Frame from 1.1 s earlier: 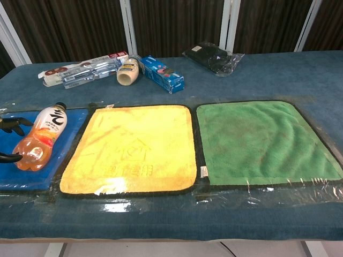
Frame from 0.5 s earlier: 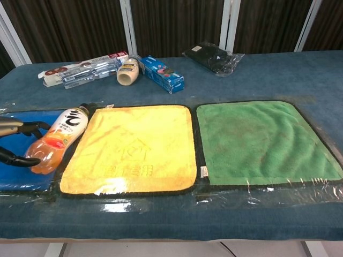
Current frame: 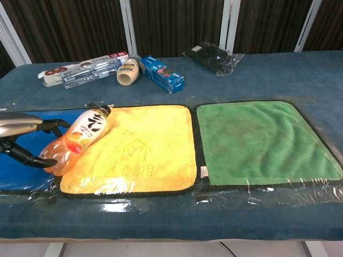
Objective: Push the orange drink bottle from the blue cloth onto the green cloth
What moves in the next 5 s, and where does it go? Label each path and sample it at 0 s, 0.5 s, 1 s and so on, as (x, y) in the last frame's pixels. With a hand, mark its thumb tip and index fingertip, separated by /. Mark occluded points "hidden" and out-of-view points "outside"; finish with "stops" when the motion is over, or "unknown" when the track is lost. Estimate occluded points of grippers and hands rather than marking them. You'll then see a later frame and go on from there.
orange drink bottle: (77, 140) (94, 140) (103, 139) (102, 139) (107, 139) (122, 140) (147, 140) (161, 140) (175, 140) (189, 139) (204, 139)
black and silver robot hand: (57, 162)/(71, 126) (75, 165)/(94, 124) (75, 153)/(100, 109) (51, 157)/(73, 124) (66, 163)/(85, 144) (89, 161)/(107, 144) (112, 155)/(132, 142) (126, 155)/(148, 141) (144, 152)/(167, 134) (159, 151)/(181, 129) (175, 148)/(195, 127)

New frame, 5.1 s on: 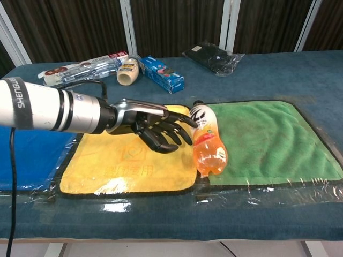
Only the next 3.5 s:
orange drink bottle: (207, 139) (223, 138) (241, 138) (254, 137) (260, 137) stops
black and silver robot hand: (178, 147)/(197, 126) (195, 152)/(212, 130) (214, 156)/(230, 134) (233, 158)/(248, 135) (242, 155)/(259, 128) (219, 134)/(246, 97) outside outside

